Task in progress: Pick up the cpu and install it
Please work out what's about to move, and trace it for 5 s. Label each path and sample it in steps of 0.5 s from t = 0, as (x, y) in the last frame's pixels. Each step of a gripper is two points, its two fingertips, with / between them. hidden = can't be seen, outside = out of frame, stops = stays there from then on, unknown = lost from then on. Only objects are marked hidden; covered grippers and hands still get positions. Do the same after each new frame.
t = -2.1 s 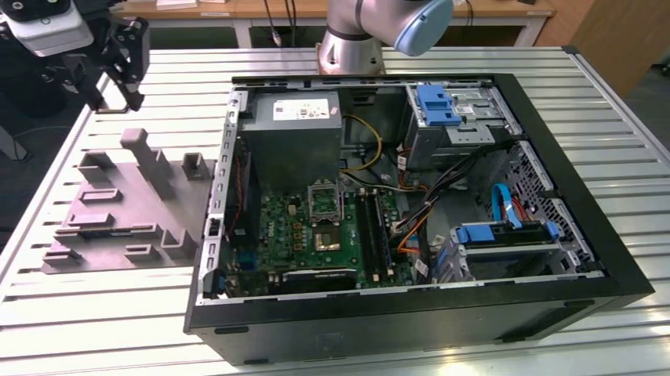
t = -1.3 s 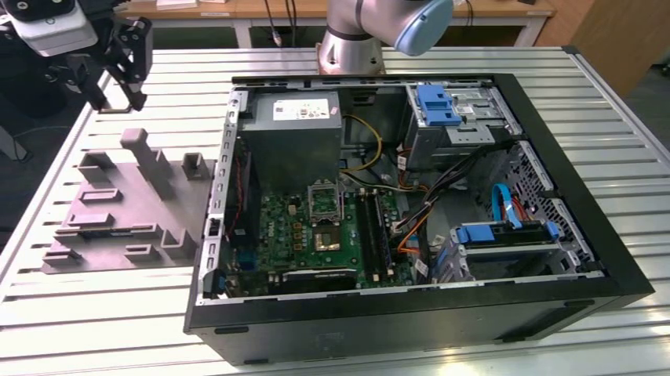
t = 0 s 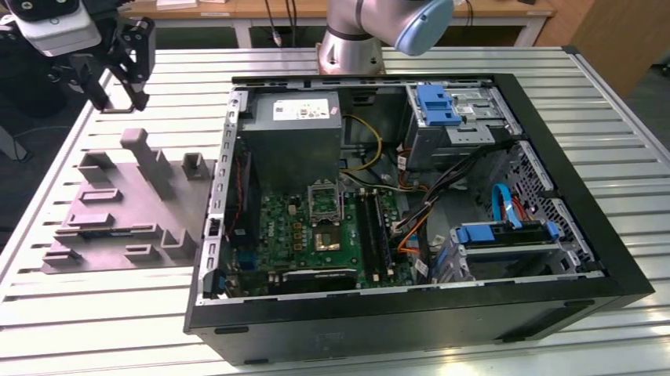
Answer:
square silver CPU: (119, 102) (120, 102) (122, 102) (124, 102) (127, 102) (129, 102) (132, 102) stops
gripper: (141, 110)/(108, 111) (142, 110)/(109, 111) (145, 110)/(112, 111) (147, 110)/(114, 110) (150, 110)/(117, 110) (153, 110)/(120, 110) (155, 110)/(122, 110) stops

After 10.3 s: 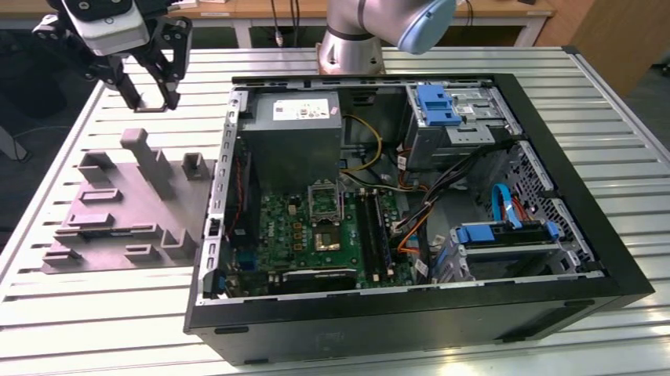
square silver CPU: (150, 102) (151, 102) (152, 102) (155, 102) (158, 101) (160, 101) (161, 101) (163, 101) stops
gripper: (173, 109)/(140, 109) (174, 109)/(141, 109) (175, 109)/(142, 109) (178, 109)/(145, 109) (181, 108)/(148, 109) (183, 108)/(150, 109) (184, 108)/(151, 109) (185, 108)/(153, 109) stops

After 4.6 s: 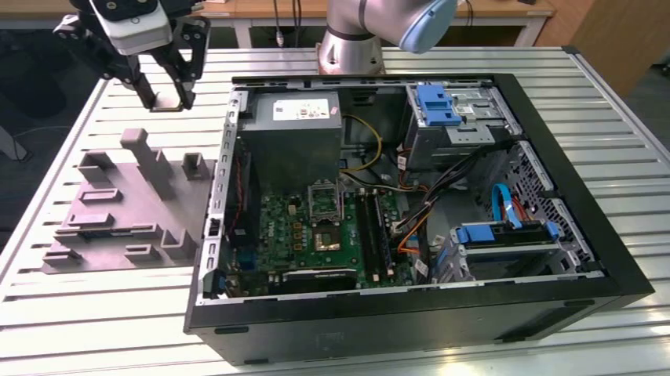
square silver CPU: (166, 101) (168, 101) (169, 101) (171, 101) (172, 101) (174, 101) (176, 101) (177, 101) (179, 101) stops
gripper: (188, 108)/(156, 109) (189, 108)/(157, 109) (190, 108)/(158, 109) (191, 108)/(159, 109) (195, 108)/(162, 108) (196, 108)/(163, 108) (198, 108)/(165, 108) (199, 108)/(167, 108) stops

